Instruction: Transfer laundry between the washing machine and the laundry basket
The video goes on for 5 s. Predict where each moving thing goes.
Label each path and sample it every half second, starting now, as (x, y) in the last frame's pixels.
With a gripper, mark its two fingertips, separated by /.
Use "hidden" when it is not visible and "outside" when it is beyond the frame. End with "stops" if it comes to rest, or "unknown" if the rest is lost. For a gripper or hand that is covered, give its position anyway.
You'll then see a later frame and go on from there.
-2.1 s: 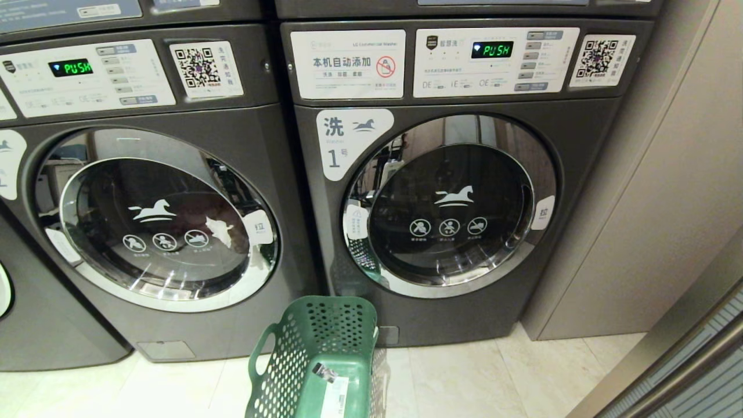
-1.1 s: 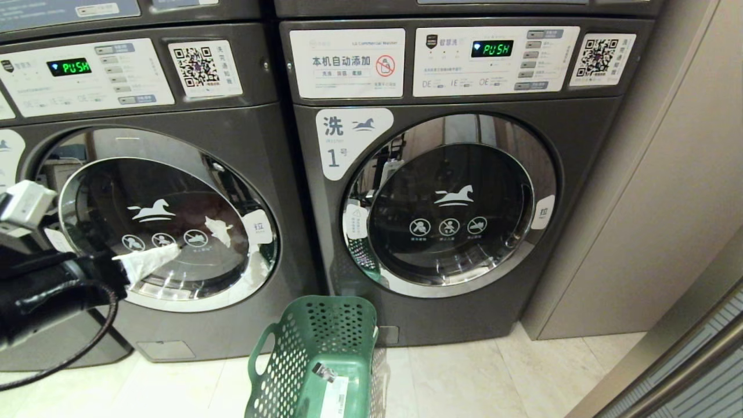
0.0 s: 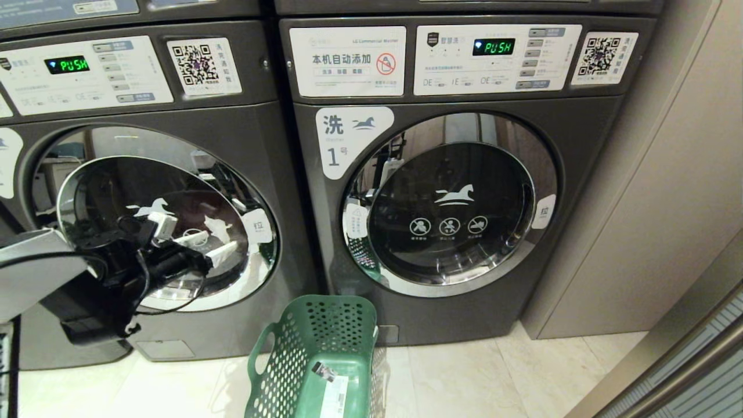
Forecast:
robot's left gripper: (206, 236)/(235, 247) (225, 230)/(254, 241) (238, 223)/(266, 234) (244, 224)/(271, 235) (246, 226)/(274, 238) (246, 226)/(273, 238) (252, 228)/(277, 241) (256, 228)/(279, 241) (260, 226)/(280, 240) (259, 230)/(278, 244) (261, 235)/(273, 253)

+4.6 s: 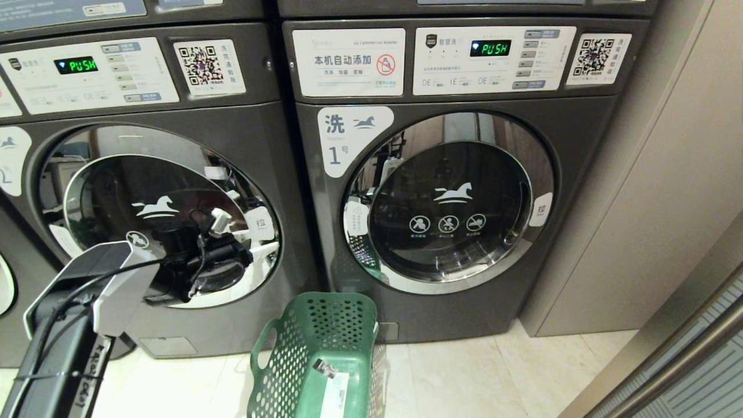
round glass washing machine door: (159, 215) (158, 215) (158, 215) (159, 215) (160, 215) (158, 216) (155, 217) (152, 219) (147, 223) (143, 227) (127, 242)
robot's left gripper: (260, 231)/(277, 246) (261, 235)/(273, 253) (259, 230)/(272, 249) (263, 226)/(277, 245) (274, 226)/(288, 246) (284, 229)/(293, 253) (289, 235)/(291, 263) (278, 244)/(272, 276) (267, 242)/(263, 273) (220, 238)/(220, 268) (147, 238)/(154, 265)

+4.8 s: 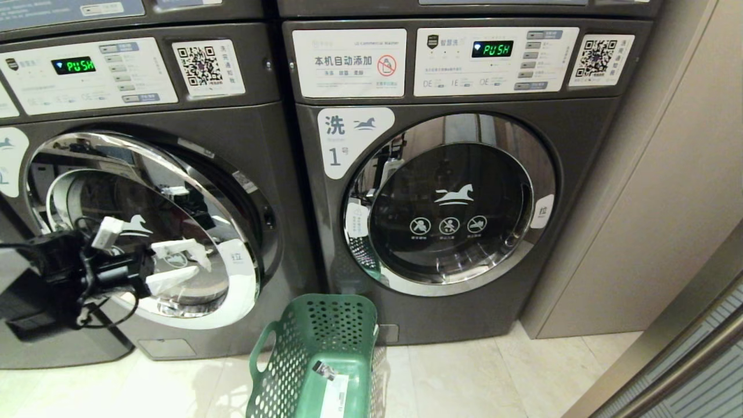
round glass washing machine door: (141, 230) (107, 260) (73, 290) (40, 318) (19, 324) (13, 325) (6, 323) (3, 311) (2, 299) stops
robot's left gripper: (194, 244)/(195, 273) outside outside outside outside outside outside outside outside (49, 266)/(52, 265) (46, 417)/(49, 417)

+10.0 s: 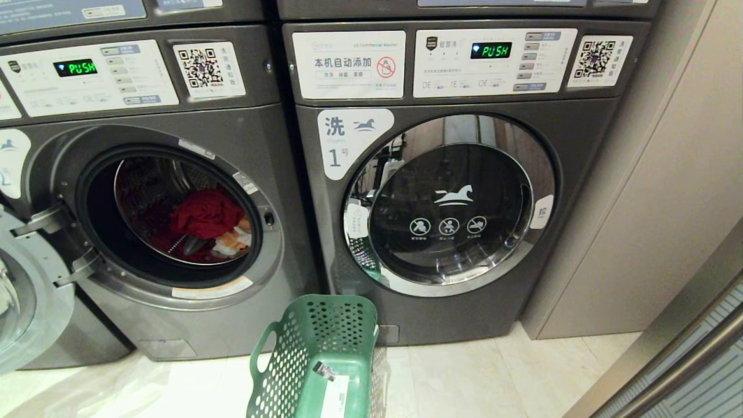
round glass washing machine door: (2, 290) (4, 292) (7, 295) (16, 297) (19, 297) (36, 297) (61, 297) (87, 296) (117, 295) (127, 293) (129, 293)

